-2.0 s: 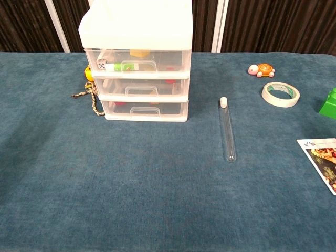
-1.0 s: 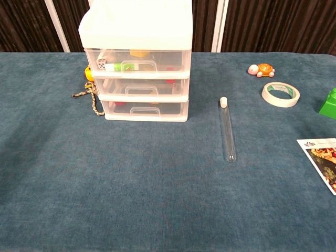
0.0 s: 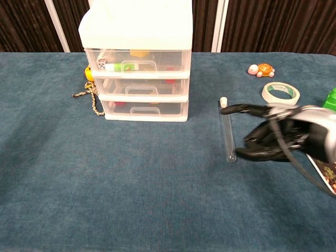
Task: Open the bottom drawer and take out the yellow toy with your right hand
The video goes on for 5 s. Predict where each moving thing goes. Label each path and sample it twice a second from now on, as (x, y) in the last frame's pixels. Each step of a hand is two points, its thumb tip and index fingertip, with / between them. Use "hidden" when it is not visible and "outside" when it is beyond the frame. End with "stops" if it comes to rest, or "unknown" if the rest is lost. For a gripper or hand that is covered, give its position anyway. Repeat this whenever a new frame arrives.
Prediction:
yellow chick toy: (154, 98) (154, 98) (154, 98) (154, 98) (154, 98) (154, 98) (154, 98) (154, 98) (154, 99) (152, 101) (148, 105)
clear plastic drawer: (147, 98) (147, 98) (147, 98) (147, 98) (147, 98) (147, 98) (147, 98) (147, 98) (146, 98) (144, 100) (140, 105)
right robot hand: (237, 152)/(222, 111) (178, 147)/(176, 117) (153, 142)/(157, 119) (145, 140)/(151, 117) (137, 137)/(145, 115) (133, 136)/(142, 114) (129, 134)/(140, 112) (125, 135)/(138, 112) (122, 137)/(135, 113) (119, 141)/(131, 115) (115, 148)/(126, 121)

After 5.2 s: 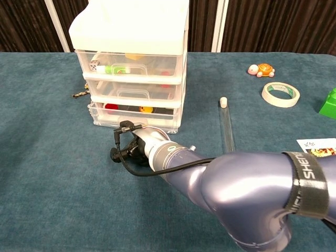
yellow chick toy: (146, 107) (142, 113) (141, 117) (141, 117) (141, 117) (140, 119) (138, 127) (136, 132) stops
clear plastic drawer: (138, 107) (134, 114) (132, 117) (132, 117) (132, 117) (131, 119) (129, 126) (127, 131) stops
right robot hand: (114, 152)/(123, 124) (111, 161)/(117, 131) (116, 166)/(116, 139) (119, 149)/(115, 124) (127, 148)/(123, 123) (131, 149)/(126, 126) (131, 154)/(124, 135) (130, 159)/(122, 140) (134, 161)/(125, 134) (137, 125)/(129, 97) (135, 128)/(122, 100)

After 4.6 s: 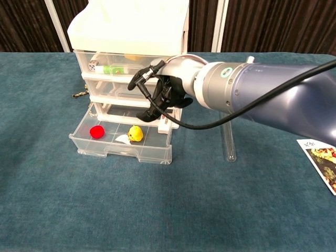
yellow chick toy: (135, 134) (135, 134) (135, 134) (135, 134) (136, 133) (138, 131) (138, 130) (138, 129) (134, 128) (135, 117) (175, 110)
right robot hand: (138, 116)/(130, 88) (134, 131)/(120, 102) (135, 138)/(122, 111) (137, 143)/(125, 119) (139, 142)/(129, 123) (142, 140)/(132, 125) (143, 139)/(134, 124) (142, 138)/(133, 123) (139, 138)/(129, 123) (141, 127)/(130, 110) (185, 120)/(169, 101)

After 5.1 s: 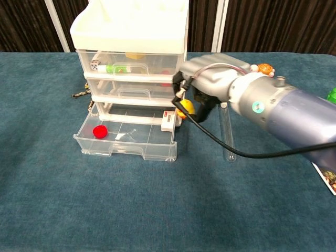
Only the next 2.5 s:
yellow chick toy: (185, 109) (204, 124) (206, 136) stops
right robot hand: (195, 119)/(178, 99) (214, 134)/(199, 113) (213, 146)/(198, 122) (235, 138)/(213, 103) (299, 108)/(281, 69) outside

